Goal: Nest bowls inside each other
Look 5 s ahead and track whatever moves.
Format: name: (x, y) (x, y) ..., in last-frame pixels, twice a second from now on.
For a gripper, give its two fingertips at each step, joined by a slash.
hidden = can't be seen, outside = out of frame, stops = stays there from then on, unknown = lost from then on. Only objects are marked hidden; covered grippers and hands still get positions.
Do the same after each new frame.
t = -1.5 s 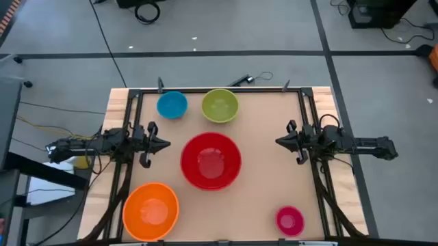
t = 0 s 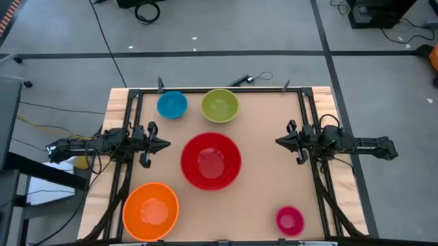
robot's left gripper: (170, 144)/(170, 145) (170, 144)/(170, 144) (167, 135)/(166, 135) (161, 125)/(161, 125) (174, 132)/(174, 132) (169, 117)/(172, 120) (170, 117)/(174, 121) (168, 114)/(173, 117) (170, 112)/(175, 115) (173, 116)/(177, 119) (175, 126)/(178, 130)
robot's right gripper: (275, 141)/(275, 140) (275, 141)/(275, 140) (275, 137)/(275, 136) (288, 107)/(288, 106) (273, 111)/(273, 111) (244, 103)/(247, 103) (236, 97)/(246, 97) (231, 104)/(241, 102) (231, 104)/(239, 103) (233, 106)/(234, 106) (238, 104)/(240, 104)

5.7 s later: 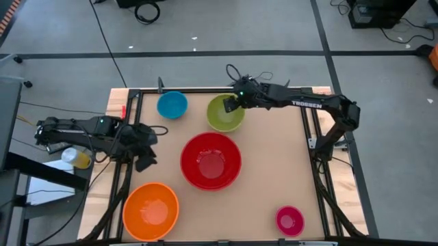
orange bowl: (151, 212) (151, 212) (151, 212) (151, 212) (154, 207) (158, 200) (151, 191) (195, 157) (209, 152) (211, 155) (212, 157)
robot's left gripper: (156, 156)/(157, 162) (157, 152)/(160, 156) (152, 154)/(154, 159) (151, 156)/(153, 161) (151, 156)/(154, 161) (151, 156)/(154, 161) (151, 155)/(154, 160) (154, 149)/(157, 154) (160, 145)/(163, 150) (160, 145)/(163, 150) (170, 145)/(172, 149)
robot's right gripper: (226, 104)/(235, 101) (194, 151)/(194, 139) (188, 208)/(183, 196) (177, 221)/(171, 212) (180, 221)/(174, 215) (179, 216)/(177, 214) (172, 205)/(171, 204) (208, 173)/(207, 171) (214, 177)/(214, 176) (210, 184)/(211, 177) (214, 145)/(219, 140)

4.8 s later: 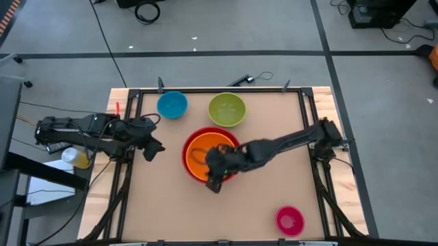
red bowl: (212, 155) (212, 155) (212, 155) (212, 155) (212, 156) (211, 162) (210, 177) (209, 187) (208, 174) stops
orange bowl: (212, 157) (212, 157) (212, 157) (212, 157) (212, 158) (211, 163) (209, 179) (208, 188) (207, 174) stops
green bowl: (227, 109) (227, 109) (227, 110) (224, 114) (225, 115) (227, 118) (220, 119) (213, 122) (206, 140) (204, 168) (207, 172)
robot's left gripper: (162, 145)/(165, 149) (172, 139)/(176, 141) (173, 136)/(178, 137) (174, 132)/(179, 132) (175, 132)/(180, 131) (175, 132)/(180, 132) (176, 127)/(181, 129) (170, 111)/(175, 114) (166, 113)/(171, 116) (165, 110)/(170, 113) (167, 110)/(173, 112)
robot's right gripper: (206, 175)/(209, 168) (238, 115)/(243, 111) (244, 106)/(249, 104) (238, 107)/(242, 105) (236, 108)/(240, 106) (240, 114)/(241, 114) (227, 123)/(228, 122) (233, 111)/(234, 111) (217, 133)/(218, 132) (218, 156)/(219, 155) (221, 156)/(225, 153)

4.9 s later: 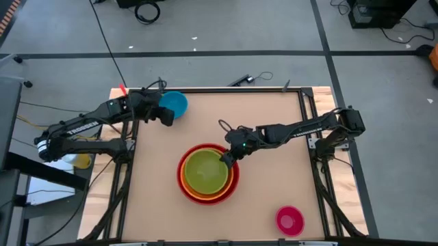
blue bowl: (172, 105) (172, 105) (173, 106) (175, 106) (185, 99) (201, 100) (203, 97) (209, 100) (216, 152) (211, 171) (211, 171)
robot's left gripper: (167, 109)/(172, 112) (163, 103)/(168, 105) (157, 104)/(162, 106) (165, 105)/(166, 105) (178, 89)/(178, 90) (193, 86)/(193, 86) (194, 84)/(195, 84) (195, 89)/(198, 92) (191, 93)/(197, 101) (188, 90)/(195, 98) (187, 90)/(193, 99)
robot's right gripper: (220, 159)/(222, 157) (228, 126)/(232, 124) (228, 130)/(233, 129) (228, 130)/(232, 128) (218, 115)/(222, 112) (225, 93)/(231, 88) (216, 97)/(222, 90) (221, 97)/(222, 96) (222, 142)/(223, 141) (217, 158)/(218, 156) (216, 159)/(221, 155)

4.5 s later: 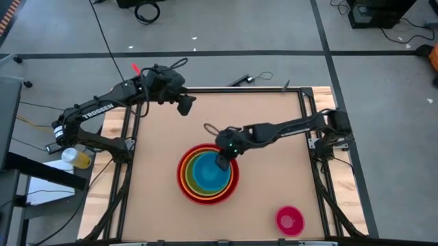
robot's left gripper: (188, 90)/(195, 98) (187, 90)/(193, 99) (197, 95)/(200, 105) (205, 104)/(208, 113) (208, 126)/(212, 138) (199, 132)/(205, 145) (202, 129)/(206, 141) (188, 110)/(190, 119) (197, 133)/(197, 140) (195, 128)/(196, 137) (199, 134)/(199, 143)
robot's right gripper: (217, 158)/(218, 156) (216, 159)/(221, 155) (247, 157)/(255, 153) (265, 172)/(270, 165) (286, 203)/(289, 194) (285, 224)/(289, 217) (277, 200)/(282, 194) (270, 182)/(274, 176) (253, 199)/(255, 194) (283, 202)/(287, 195) (285, 209)/(289, 202)

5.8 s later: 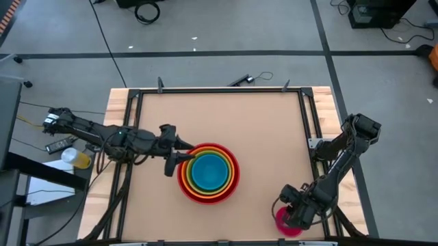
pink bowl: (289, 221) (279, 216) (261, 206) (245, 195) (229, 184) (212, 172) stops
robot's left gripper: (195, 148)/(195, 156) (194, 146)/(195, 154) (187, 136)/(188, 144) (168, 118)/(170, 125) (164, 122)/(166, 129) (165, 121)/(167, 127) (165, 116)/(167, 123) (167, 116)/(166, 121) (161, 102)/(161, 102) (168, 116)/(168, 116) (172, 118)/(172, 118)
robot's right gripper: (289, 212)/(293, 206) (289, 210)/(292, 205) (270, 201)/(271, 201) (229, 155)/(230, 154) (212, 164)/(213, 163) (216, 162)/(222, 156) (231, 127)/(237, 120) (232, 122)/(233, 122) (247, 112)/(247, 112) (249, 129)/(249, 129) (262, 140)/(262, 140)

